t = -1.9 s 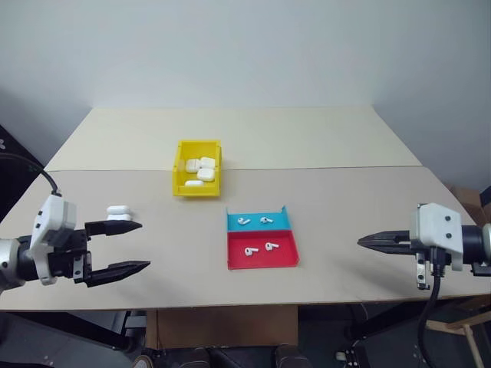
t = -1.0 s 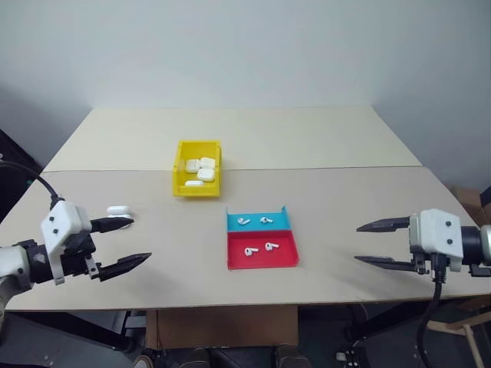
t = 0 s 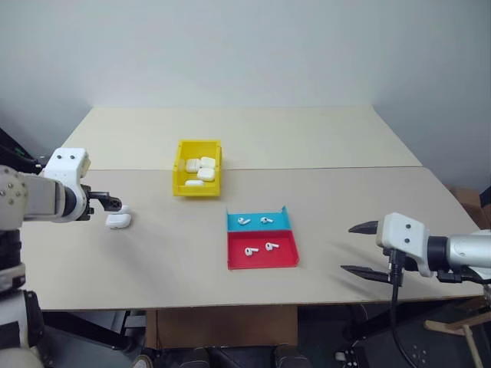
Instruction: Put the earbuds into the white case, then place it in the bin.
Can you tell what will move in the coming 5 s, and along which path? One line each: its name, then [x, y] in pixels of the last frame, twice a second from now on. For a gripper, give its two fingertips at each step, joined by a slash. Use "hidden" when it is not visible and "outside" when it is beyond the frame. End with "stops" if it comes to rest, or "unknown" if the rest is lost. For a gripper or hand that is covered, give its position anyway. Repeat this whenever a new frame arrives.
white earbud charging case: [119, 216] [124, 215] [125, 214] [127, 214] [139, 199] [168, 163] [192, 205] [193, 249] [193, 261] stops
left gripper: [100, 201]/[120, 205] [102, 215]/[124, 221] [110, 216]/[133, 219] [114, 217]/[137, 218] [127, 201]/[151, 205] [155, 161]/[182, 172] [183, 199]/[210, 218] [187, 237]/[210, 266] [187, 247]/[209, 279] stops
right gripper: [348, 231]/[340, 266] [348, 234]/[340, 268] [350, 237]/[340, 270] [352, 238]/[341, 271] [354, 232]/[342, 265] [356, 214]/[343, 249] [322, 218]/[318, 256] [291, 235]/[288, 258] [279, 240]/[277, 257] [275, 241]/[274, 255] [273, 241]/[272, 253]

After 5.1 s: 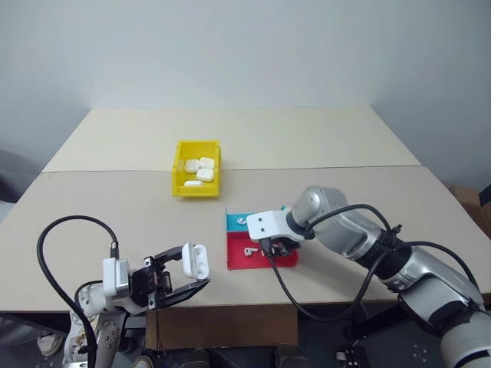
white earbud charging case: [196, 261] [198, 261] [199, 261] [206, 233] [226, 213] [231, 217] [232, 218] [231, 220] [228, 225] [225, 230] [197, 263]
white earbud: [272, 246] [272, 246] hidden [274, 197] [259, 168] [240, 187] [237, 201] [236, 208] [233, 215] [231, 222] [201, 254]
left gripper: [189, 248]/[210, 280] [192, 248]/[213, 279] [193, 248]/[214, 278] [199, 222]/[223, 250] [218, 204]/[243, 232] [222, 207]/[247, 239] [223, 208]/[248, 240] [223, 210]/[247, 242] [220, 214]/[242, 247] [218, 219]/[237, 253] [191, 250]/[210, 281]
right gripper: [272, 241]/[272, 253] [272, 243]/[271, 251] [271, 244]/[271, 249] [273, 192]/[271, 202] [257, 161]/[251, 176] [237, 180]/[233, 195] [234, 193]/[231, 209] [237, 197]/[234, 215] [242, 200]/[238, 222] [247, 203]/[243, 229] [265, 183]/[261, 201]

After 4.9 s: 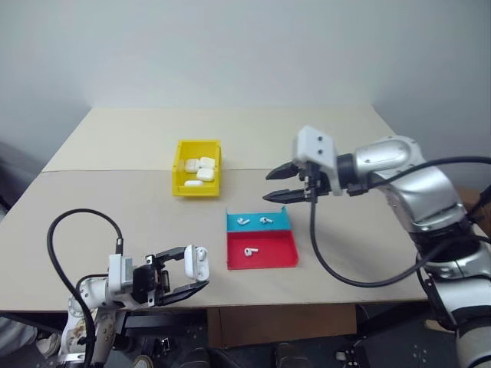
white earbud charging case: [196, 263] [198, 265] [201, 265] [201, 264] [202, 264] [203, 265] [202, 266] [209, 251] [220, 227] [235, 205] [246, 202]
white earbud: [201, 254] [201, 255] [204, 255] [204, 254] [205, 254] [205, 256] [204, 257] [211, 242] [223, 217] [238, 196] [249, 194]
white earbud: [244, 222] [244, 222] [244, 222] [244, 222] hidden hidden hidden hidden hidden [292, 140] [271, 178]
left gripper: [191, 250]/[209, 281] [192, 251]/[213, 281] [193, 253]/[215, 282] [194, 253]/[216, 281] [195, 252]/[217, 280] [195, 253]/[217, 281] [194, 254]/[216, 283] [201, 241]/[224, 268] [211, 217]/[237, 244] [226, 198]/[252, 223] [237, 195]/[262, 221]
right gripper: [265, 179]/[262, 198] [261, 199]/[258, 214] [252, 212]/[250, 224] [243, 215]/[242, 226] [241, 217]/[240, 227] [241, 218]/[240, 226] [240, 219]/[240, 225] [253, 193]/[250, 199] [273, 149]/[269, 157] [292, 136]/[286, 146] [271, 172]/[265, 183]

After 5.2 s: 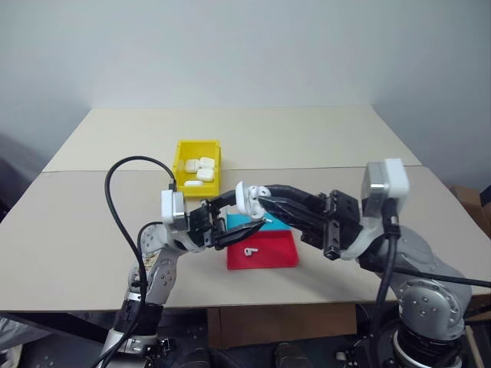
white earbud charging case: [251, 201] [251, 202] [252, 203] [251, 201] [265, 192] [266, 187] [267, 184] [269, 187] [258, 191] [254, 190] [249, 188]
white earbud: [254, 192] [255, 193] [257, 195] [255, 193] [267, 186] [269, 180] [270, 176] hidden hidden hidden hidden
white earbud: [262, 192] [258, 201] [257, 206] [257, 208] [271, 199] [273, 193] [274, 189] hidden hidden hidden hidden
left gripper: [242, 193]/[266, 221] [242, 194]/[267, 223] [243, 196]/[268, 224] [243, 194]/[266, 222] [257, 185]/[279, 209] [259, 181]/[279, 205] [260, 178]/[279, 203] [262, 180]/[279, 207] [251, 184]/[270, 208] [247, 182]/[266, 207] [242, 179]/[260, 203]
right gripper: [263, 186]/[257, 199] [258, 196]/[252, 207] [258, 200]/[252, 214] [261, 195]/[252, 217] [268, 172]/[264, 179] [257, 186]/[255, 191] [249, 198]/[248, 201] [253, 200]/[253, 203] [267, 188]/[266, 191] [257, 187]/[256, 190] [260, 187]/[259, 190]

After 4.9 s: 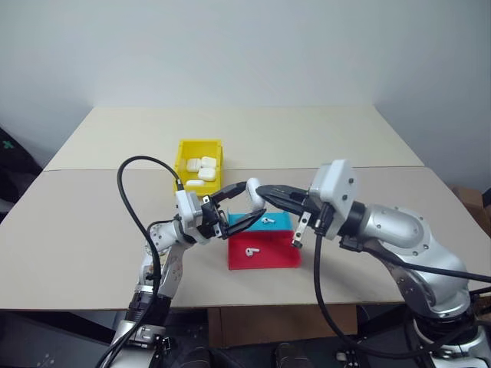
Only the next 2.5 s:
white earbud charging case: [255, 194] [224, 166] [198, 152] [198, 168] [194, 176] [194, 176]
left gripper: [249, 184]/[267, 209] [216, 161]/[233, 177] [189, 152]/[205, 160] [188, 141]/[217, 141] [178, 171]/[203, 189] [152, 225]/[170, 255]
right gripper: [256, 188]/[255, 191] [273, 185]/[272, 188] [284, 187]/[284, 189] [291, 193]/[291, 196] [324, 218]/[323, 221] [352, 231]/[352, 234]

